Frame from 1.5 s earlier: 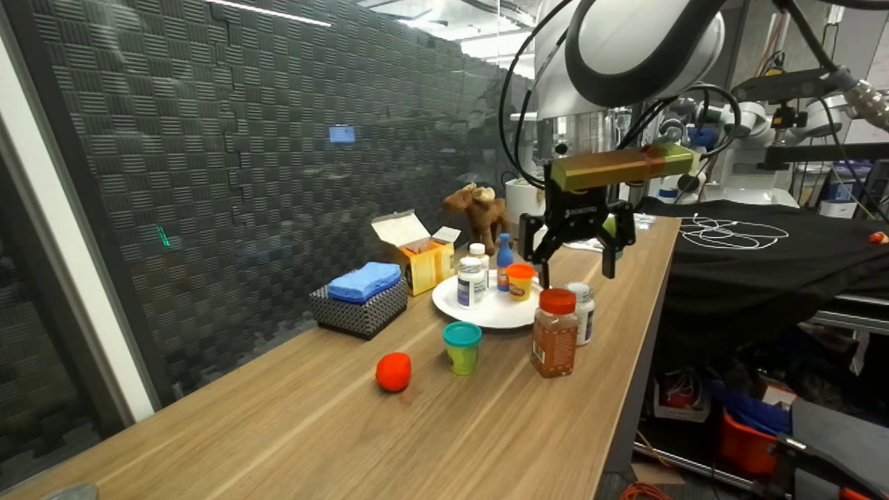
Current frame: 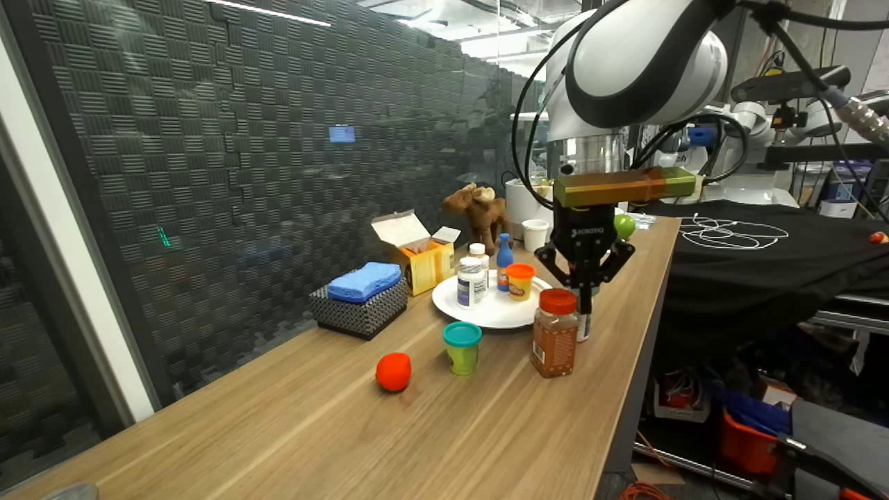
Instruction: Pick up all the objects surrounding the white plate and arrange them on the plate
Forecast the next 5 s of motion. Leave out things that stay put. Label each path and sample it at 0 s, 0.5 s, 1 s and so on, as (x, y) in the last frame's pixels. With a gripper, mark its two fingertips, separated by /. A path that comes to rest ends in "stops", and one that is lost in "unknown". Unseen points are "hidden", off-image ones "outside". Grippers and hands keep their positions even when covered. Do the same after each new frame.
white pill bottle: (578, 314) (577, 310) (577, 306) (576, 306) (574, 302) (576, 276) (559, 261) (540, 269) (533, 282) stops
gripper: (584, 312)/(583, 312) (596, 301)/(563, 306) (597, 288)/(540, 293) (599, 297)/(548, 302) (591, 299)/(561, 303) (600, 274)/(571, 280) (573, 254)/(544, 259) (555, 268)/(528, 274) (548, 282)/(522, 287) stops

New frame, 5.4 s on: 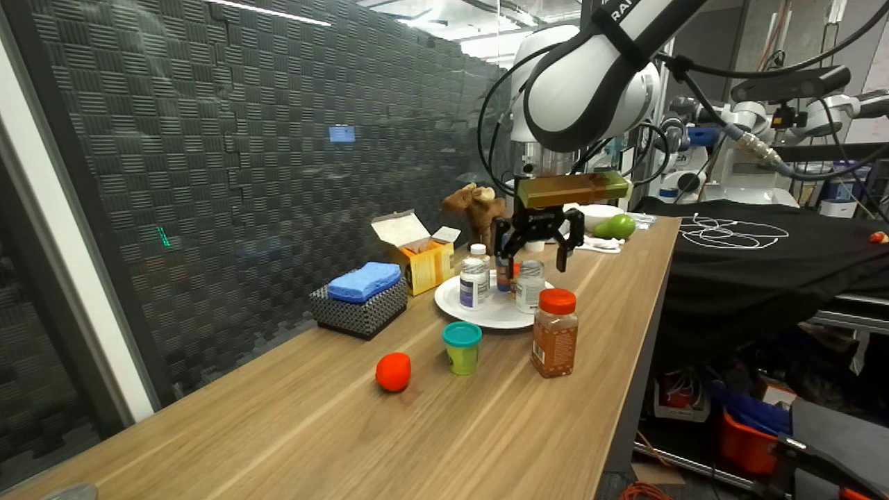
spice jar with red lid: (554, 333) (554, 333) (554, 333) (554, 333) (554, 333) (554, 333) (552, 337) (540, 315) (526, 289) (514, 266) (511, 272)
gripper: (558, 271)/(512, 278) (560, 249)/(509, 254) (558, 252)/(503, 260) (569, 269)/(513, 280) (572, 285)/(515, 295) (577, 296)/(520, 306) (571, 311)/(540, 317) (570, 292)/(539, 297) (549, 251)/(521, 253) (530, 247)/(503, 249) (523, 257)/(498, 260)

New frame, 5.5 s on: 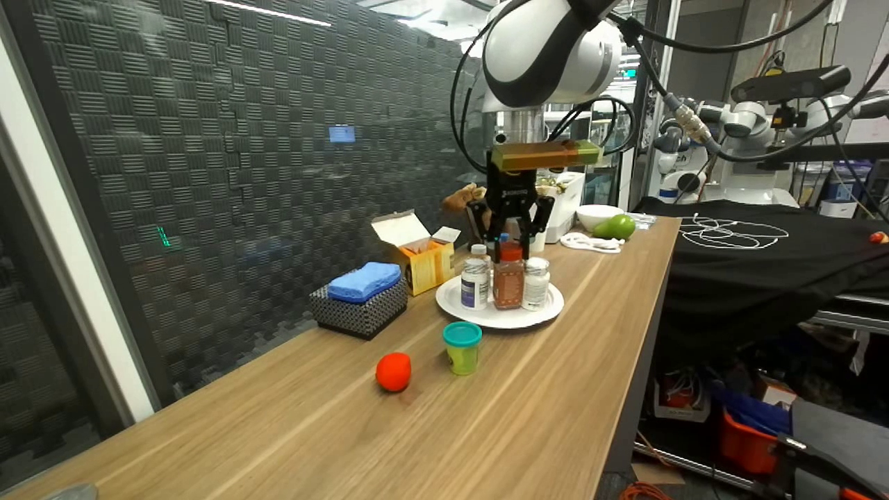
green tub with teal lid: (463, 347) (463, 347) (463, 347) (463, 347) (463, 347) (463, 347) (463, 347) (463, 347) (462, 345) (462, 339) (473, 324)
gripper: (523, 258)/(498, 262) (520, 256)/(495, 260) (526, 240)/(482, 245) (508, 220)/(457, 228) (483, 247)/(432, 261) (474, 286)/(426, 308) (482, 307)/(437, 335) (485, 319)/(443, 350) (483, 328)/(448, 355) (473, 335)/(451, 353) (488, 309)/(464, 323)

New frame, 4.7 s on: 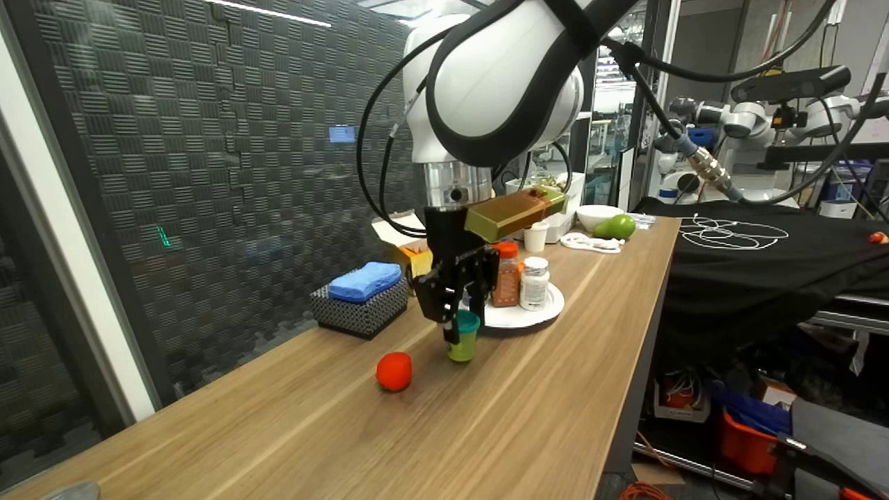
green tub with teal lid: (461, 336) (483, 314) (497, 307) (509, 301) (520, 297) stops
gripper: (476, 325)/(453, 341) (499, 305)/(475, 316) (509, 294)/(483, 301) (528, 288)/(503, 292) (536, 295)/(511, 301) (546, 285)/(510, 296) (517, 258)/(470, 269) (464, 263)/(409, 272) (441, 302)/(383, 318) (427, 325)/(365, 344) (425, 347)/(360, 369)

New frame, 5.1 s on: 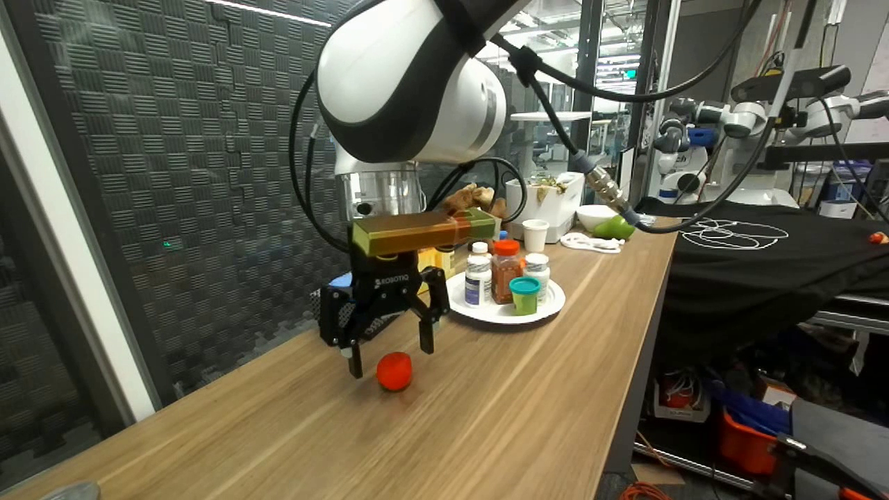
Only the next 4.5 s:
red toy strawberry: (393, 371) (393, 371) (392, 370) (392, 368) (405, 341) (432, 314) (460, 308) (477, 298) (496, 301) (499, 301)
gripper: (425, 350)/(360, 373) (421, 359)/(357, 383) (415, 371)/(366, 390) (412, 375)/(380, 387) (422, 346)/(392, 356) (451, 319)/(422, 325) (477, 318)/(448, 322) (493, 308)/(465, 310) (506, 300)/(468, 302) (515, 271)/(461, 272)

